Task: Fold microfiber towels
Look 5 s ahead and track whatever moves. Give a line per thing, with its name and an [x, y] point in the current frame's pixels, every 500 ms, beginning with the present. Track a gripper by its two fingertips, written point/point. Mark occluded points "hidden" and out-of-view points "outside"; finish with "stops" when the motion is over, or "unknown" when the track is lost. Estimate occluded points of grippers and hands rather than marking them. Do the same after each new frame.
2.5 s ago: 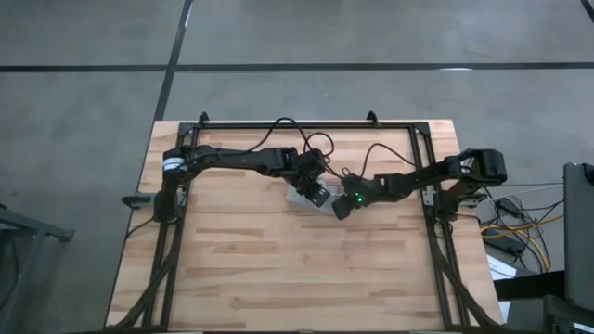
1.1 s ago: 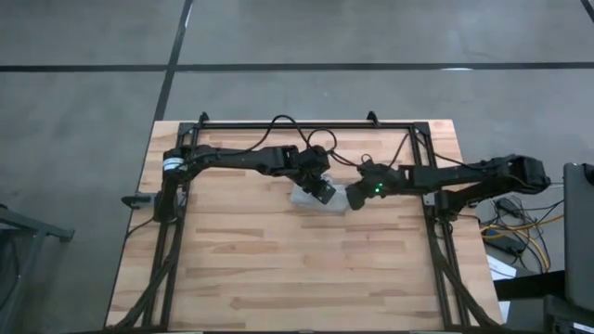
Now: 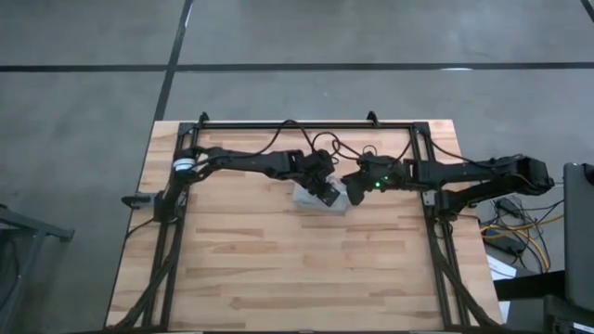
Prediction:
robot's left gripper: [332, 192]/[332, 193] [335, 195]/[336, 195] [340, 191]/[342, 193] [336, 190]/[341, 194] [334, 194]/[341, 198] [313, 179]/[321, 184] [291, 182]/[300, 187] [296, 188]/[305, 191] [300, 191]/[310, 194] [292, 196]/[301, 197] [298, 196]/[299, 196]

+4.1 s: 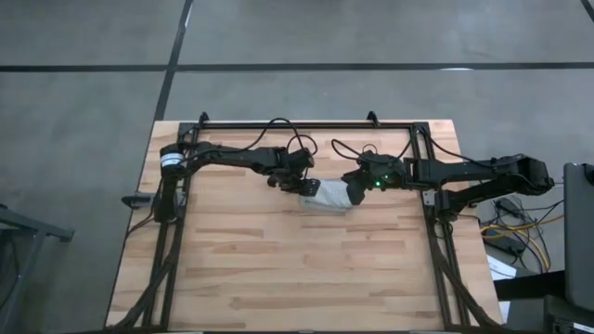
robot's left gripper: [300, 191]/[309, 193] [293, 196]/[299, 198] [298, 196]/[299, 196] [298, 188]/[299, 188] [296, 189]/[296, 189] [303, 185]/[303, 185] [297, 191]/[298, 191] [291, 194]/[292, 194] [294, 193]/[295, 193] stops
robot's right gripper: [342, 179]/[344, 176] [342, 179]/[344, 177] [342, 179]/[344, 177] [342, 179]/[344, 177] [342, 179]/[344, 177] [342, 179]/[344, 177] [339, 191]/[341, 189] [335, 192]/[337, 190] [346, 199]/[347, 196] [342, 202]/[342, 199] [342, 197]/[343, 195]

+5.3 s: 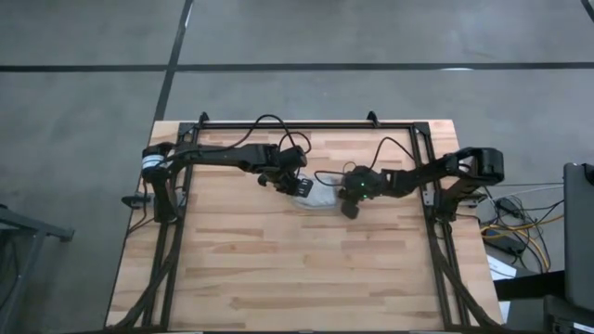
light gray microfiber towel: [316, 192] [317, 192] [317, 192] [317, 193] [319, 193] [321, 193] [317, 194] [310, 197] [303, 199] [300, 201] [299, 202]
robot's left gripper: [296, 192]/[297, 192] [297, 192]/[297, 192] [301, 190]/[301, 190] [300, 191]/[300, 191] [298, 192]/[299, 193] [303, 191]/[304, 191] [303, 192]/[304, 192] [299, 194]/[300, 195] [290, 192]/[290, 192] [288, 193]/[289, 193] [284, 195]/[285, 195]
robot's right gripper: [337, 197]/[338, 195] [335, 198]/[336, 195] [331, 197]/[332, 194] [335, 199]/[336, 197] [330, 193]/[330, 190] [332, 186]/[333, 183] [323, 192]/[324, 190] [309, 202]/[310, 199] [299, 205]/[299, 202] [288, 207]/[288, 204] [289, 213]/[289, 210]

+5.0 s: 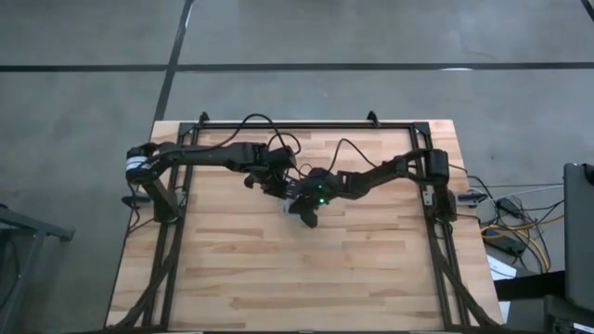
robot's left gripper: [284, 195]/[285, 195] [284, 196]/[285, 196] [285, 200]/[286, 200] [286, 200]/[286, 200] [288, 200]/[289, 200] [296, 203]/[298, 204] [301, 200]/[304, 200] [301, 198]/[305, 199] [302, 197]/[308, 199] [302, 197]/[310, 199] [305, 194]/[313, 196]
robot's right gripper: [289, 213]/[289, 210] [294, 207]/[295, 204] [299, 201]/[300, 198] [310, 190]/[311, 187] [312, 186]/[313, 182] stops

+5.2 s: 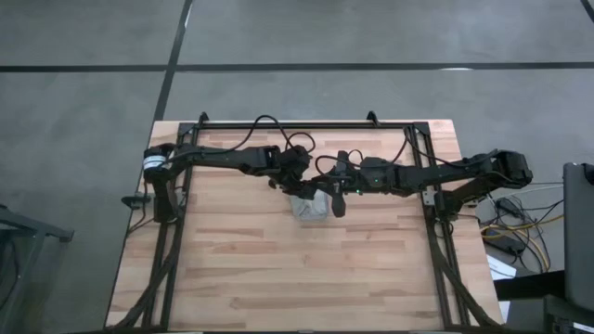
robot's left gripper: [305, 194]/[313, 196] [308, 192]/[316, 195] [297, 192]/[306, 195] [298, 191]/[307, 193] [303, 194]/[311, 196] [307, 196]/[308, 196] [307, 195]/[310, 196] [305, 195]/[313, 197] [306, 191]/[315, 194] [302, 181]/[310, 185] [281, 157]/[290, 162]
robot's right gripper: [311, 185]/[312, 182] [311, 185]/[312, 182] [311, 185]/[312, 182] [311, 185]/[312, 181] [311, 186]/[312, 183] [311, 186]/[312, 182] [312, 189]/[313, 186] [317, 186]/[317, 183] [326, 180]/[327, 177] [329, 189]/[330, 186] [320, 200]/[321, 197]

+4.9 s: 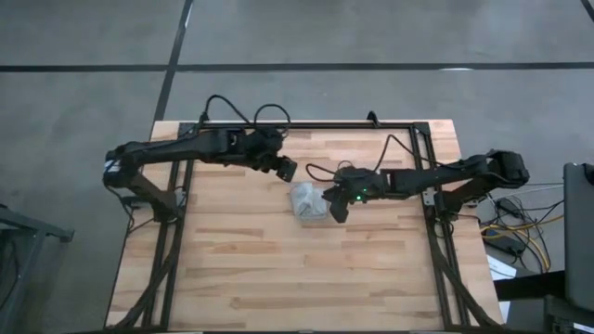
robot's left gripper: [284, 161]/[293, 165] [276, 158]/[285, 164] [272, 155]/[281, 162] [269, 151]/[277, 160] stops
robot's right gripper: [323, 196]/[324, 193] [309, 204]/[310, 200] [303, 204]/[308, 198] [300, 207]/[308, 202] [305, 203]/[314, 198] [305, 198]/[314, 195] [303, 196]/[313, 194] [300, 205]/[309, 203] [305, 203]/[307, 202] stops

